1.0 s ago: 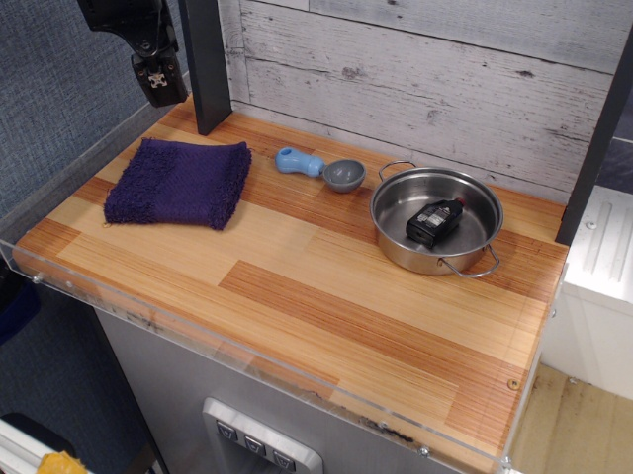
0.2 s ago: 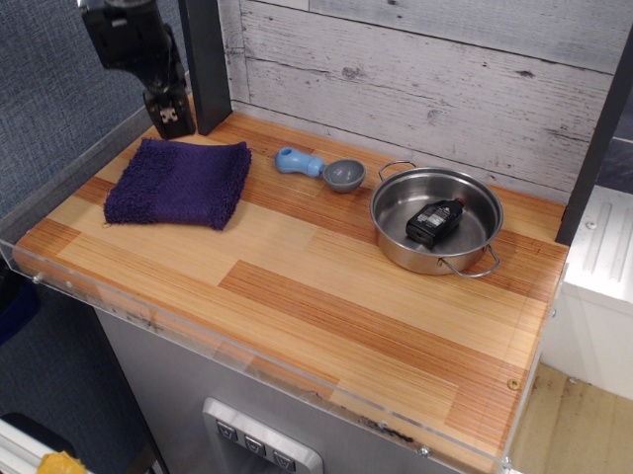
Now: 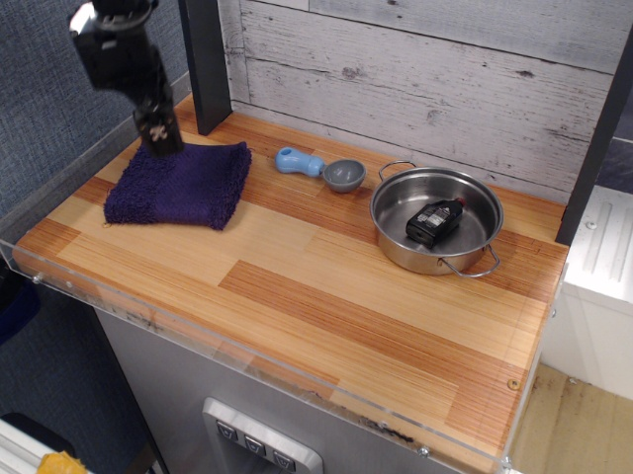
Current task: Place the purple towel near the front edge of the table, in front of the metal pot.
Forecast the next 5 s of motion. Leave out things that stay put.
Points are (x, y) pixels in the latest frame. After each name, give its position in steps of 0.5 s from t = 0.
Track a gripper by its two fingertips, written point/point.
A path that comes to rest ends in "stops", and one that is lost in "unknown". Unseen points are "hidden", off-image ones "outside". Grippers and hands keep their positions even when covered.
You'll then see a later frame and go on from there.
purple towel: (180, 184) (180, 184) (180, 184) (181, 187) (193, 216) (218, 237) (270, 259) (316, 314) (342, 336) stops
black robot gripper: (165, 155)/(171, 149) (171, 198)/(177, 192) (173, 202)/(179, 197) (176, 206)/(181, 200) (184, 237)/(190, 230) (210, 259)/(215, 252) (258, 282)/(264, 275) (301, 341)/(307, 332) (323, 365)/(329, 355) (319, 354)/(324, 344) (324, 307)/(329, 298)

